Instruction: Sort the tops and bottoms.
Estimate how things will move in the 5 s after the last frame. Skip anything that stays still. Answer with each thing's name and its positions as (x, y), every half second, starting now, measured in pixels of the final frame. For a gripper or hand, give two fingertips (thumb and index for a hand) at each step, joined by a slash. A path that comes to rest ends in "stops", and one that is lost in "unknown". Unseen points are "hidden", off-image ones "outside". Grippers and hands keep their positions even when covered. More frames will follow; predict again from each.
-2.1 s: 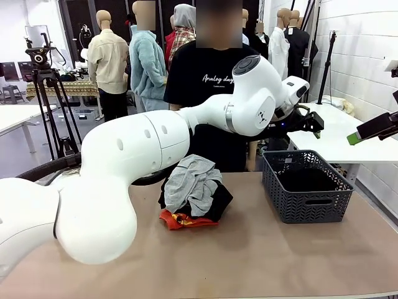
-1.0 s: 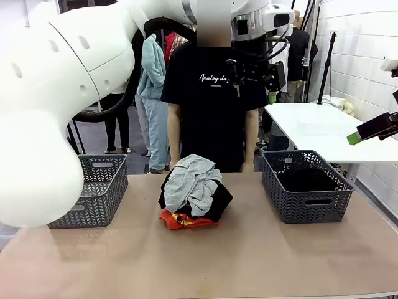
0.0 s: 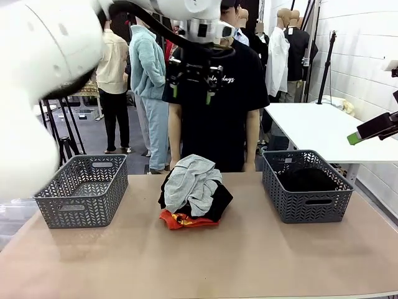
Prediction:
robot's left gripper: (205, 102)/(176, 96) (185, 142)/(152, 139) (189, 139)/(156, 136) (165, 137)/(135, 136) (122, 145)/(93, 144) (126, 143)/(97, 142) stops
robot's right gripper: (378, 137)/(351, 141) (378, 137)/(351, 141) (378, 137)/(351, 141) (378, 137)/(351, 141) (378, 137)/(351, 141) (379, 137)/(351, 141) (297, 134)/(277, 138) (244, 133)/(228, 137) (247, 131)/(230, 136) (208, 141)/(195, 151) (200, 152)/(190, 164)

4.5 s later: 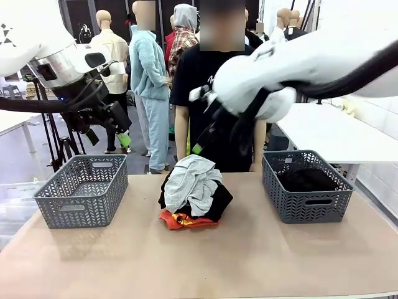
robot's right gripper: (208, 141)/(195, 151) (200, 152)/(190, 164) (198, 150)/(186, 160) (201, 149)/(188, 160) (200, 156)/(184, 169) (203, 156)/(185, 165) (201, 162)/(182, 169) (196, 165)/(185, 169) (192, 167)/(189, 168) (191, 166)/(189, 167) (190, 160)/(188, 161)

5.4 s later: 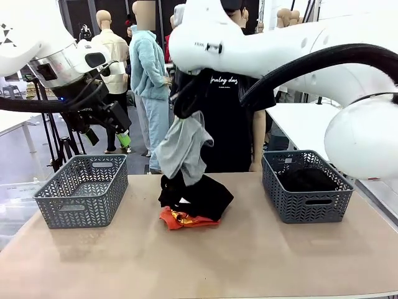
light grey garment: (184, 147) (185, 128) stops
hand on the left: outside (185, 170)/(182, 176) (185, 170)/(182, 176) (185, 170)/(181, 176) (184, 170)/(181, 175) (172, 160)/(168, 166) (141, 137)/(137, 144) (101, 132)/(92, 144) (99, 136)/(91, 150) (101, 137)/(92, 151) (99, 134)/(90, 150)
hand on the right: (250, 171)/(255, 177) (250, 171)/(255, 177) (250, 171)/(255, 177) (247, 171)/(252, 176) (245, 171)/(250, 176) (233, 163)/(237, 168) (208, 143)/(208, 150) (236, 157)/(237, 162) (255, 165)/(257, 171) (254, 168)/(257, 173) (248, 168)/(250, 172)
robot's right gripper: (187, 121)/(184, 121) (189, 98)/(186, 99) stops

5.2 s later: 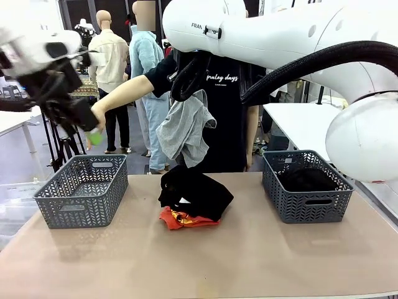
light grey garment: (186, 129) (186, 129) (186, 129) (146, 125) (89, 134) (93, 135) (88, 153) (86, 173) (84, 182) (89, 188) (89, 188)
hand on the left: (98, 133)/(88, 149) (96, 133)/(87, 149) (93, 133)/(86, 148) (90, 132)/(83, 147) (83, 132)/(76, 147) (84, 130)/(77, 146) (92, 125)/(85, 139) (119, 116)/(112, 126) outside outside outside
robot's left gripper: (100, 142)/(77, 135) (28, 158)/(10, 146) (8, 155)/outside stops
robot's right gripper: (189, 99)/(186, 100) (189, 99)/(186, 100) (189, 99)/(186, 100) (142, 88)/(139, 88) (100, 109)/(97, 109) (104, 101)/(101, 101) (98, 124)/(95, 125) (95, 148)/(93, 149) (94, 148)/(85, 149) (102, 144)/(83, 147) (104, 144)/(83, 148)

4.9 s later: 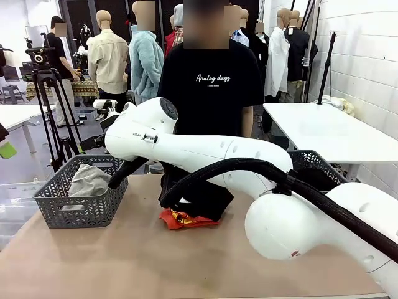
robot's right gripper: (104, 144)/(83, 148) (104, 144)/(82, 148) (104, 144)/(82, 148) (104, 143)/(82, 147) (113, 107)/(91, 113) (150, 81)/(129, 87) (150, 82)/(129, 88) (180, 101)/(160, 107) (219, 95)/(198, 102) (223, 94)/(201, 101) (252, 99)/(230, 103)

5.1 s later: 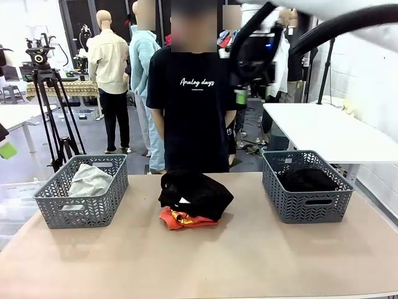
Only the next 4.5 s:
robot's left gripper: (9, 155)/outside (9, 155)/outside (9, 155)/outside (17, 150)/outside (115, 134)/(94, 123) (125, 138)/(104, 127) (184, 148)/(159, 142) (209, 171)/(183, 167) (209, 173)/(181, 169) (192, 170)/(164, 166)
robot's right gripper: (268, 101)/(245, 104) (346, 140)/(318, 147) (321, 117)/(292, 121) (311, 108)/(283, 112) stops

